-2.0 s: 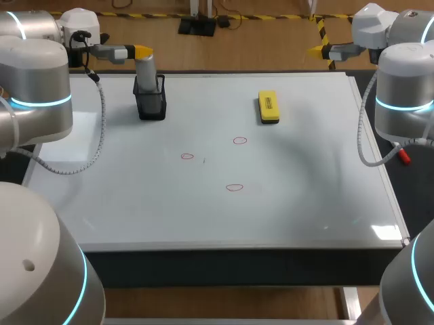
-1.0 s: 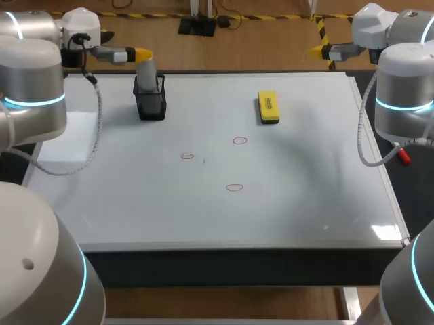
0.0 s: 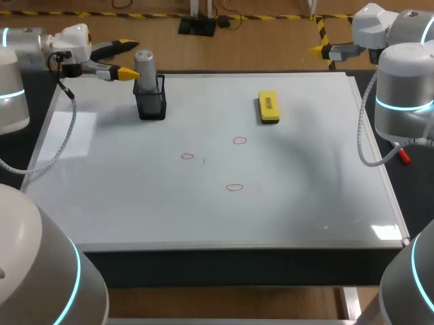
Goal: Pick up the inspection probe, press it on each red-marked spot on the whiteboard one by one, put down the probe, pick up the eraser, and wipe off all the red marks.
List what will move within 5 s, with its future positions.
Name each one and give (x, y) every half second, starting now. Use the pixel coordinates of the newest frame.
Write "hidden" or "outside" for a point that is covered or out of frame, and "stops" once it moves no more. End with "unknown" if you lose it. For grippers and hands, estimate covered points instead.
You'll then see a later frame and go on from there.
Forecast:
grey inspection probe: (149, 83) (149, 83) (149, 83) (149, 83) (149, 83) (149, 83) (149, 83) (147, 75) (144, 64) (140, 55) (136, 47)
robot's left gripper: (138, 57) (150, 61) (159, 61) (162, 61) (161, 65) (161, 66) (158, 65) (154, 54) (151, 43) (149, 28) (144, 25)

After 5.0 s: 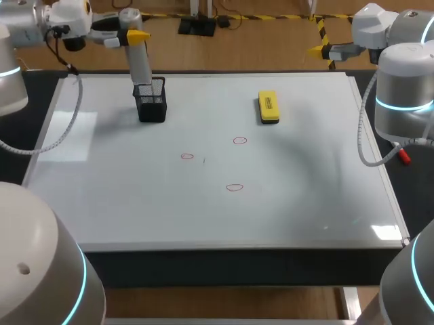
grey inspection probe: (136, 47) (130, 63) (125, 79) (119, 95) stops
robot's left gripper: (144, 25) (142, 47) (134, 66) (126, 74) stops
robot's right gripper: (329, 36) (329, 36) (329, 36) (329, 36) (329, 36) (307, 35) (280, 42) (271, 65) (271, 66) (270, 72) (267, 83)

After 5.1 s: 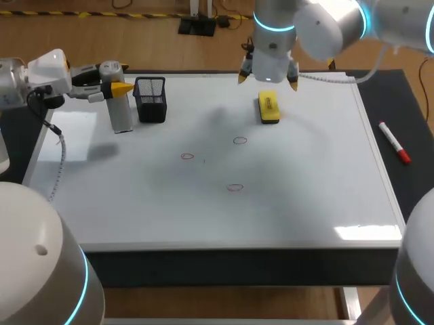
grey inspection probe: (117, 97) (117, 97) (117, 97) (117, 97) (117, 97) (117, 97) (117, 97) (117, 97) (126, 100) (141, 106) (165, 119)
yellow whiteboard eraser: (269, 107) (269, 107) (269, 107) (269, 107) (275, 101) (298, 100) (322, 110) (331, 115) stops
robot's left gripper: (124, 75) (124, 75) (124, 75) (124, 75) (124, 75) (124, 75) (124, 75) (124, 75) (126, 76) (147, 83) (174, 100)
robot's right gripper: (268, 86) (270, 99) (271, 102) (270, 104) (275, 98) (299, 96) (327, 108) (335, 111) stops

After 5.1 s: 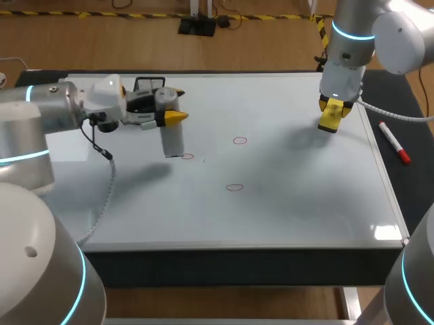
grey inspection probe: (170, 122) (175, 125) (181, 128) (182, 130) (182, 130) (182, 130) (181, 124) (164, 116) (134, 115) (104, 116) (90, 115)
robot's left gripper: (179, 102) (188, 107) (191, 109) (192, 111) (192, 112) (192, 111) (191, 106) (173, 96) (140, 89) (108, 95) (94, 95)

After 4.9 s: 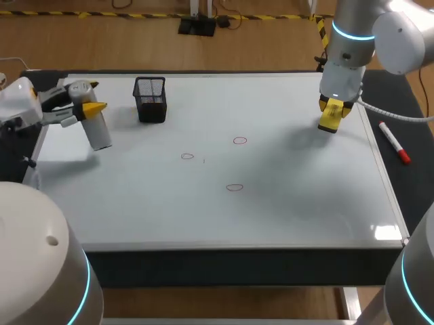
yellow whiteboard eraser: (332, 115) (332, 115) (304, 112) (264, 118) (228, 127) (198, 135) (181, 144) (179, 149) (177, 155) (179, 157) (186, 155)
robot's right gripper: (335, 111) (334, 111) (304, 108) (264, 114) (228, 121) (197, 129) (178, 139) (173, 148) (174, 152) (180, 152) (190, 151)

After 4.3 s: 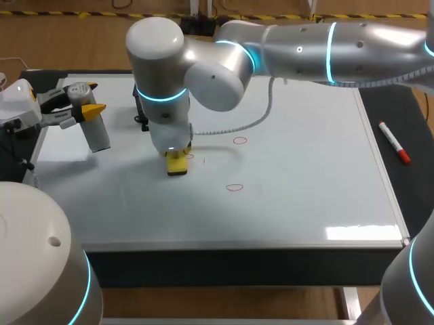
grey inspection probe: (89, 116) (89, 116) (89, 116) (89, 116) (89, 116) (89, 116) (89, 116) (89, 116) (89, 117) (95, 118) (126, 112)
yellow whiteboard eraser: (176, 158) (183, 156) (190, 154) (197, 152) (219, 131) (255, 117) (290, 115) (311, 118) (324, 120) stops
robot's left gripper: (94, 95) (94, 95) (94, 95) (94, 95) (94, 95) (94, 95) (94, 95) (94, 95) (94, 95) (100, 96) (132, 92)
robot's right gripper: (177, 152) (185, 152) (196, 150) (197, 146) (217, 126) (257, 110) (294, 111) (322, 114) (328, 116) stops

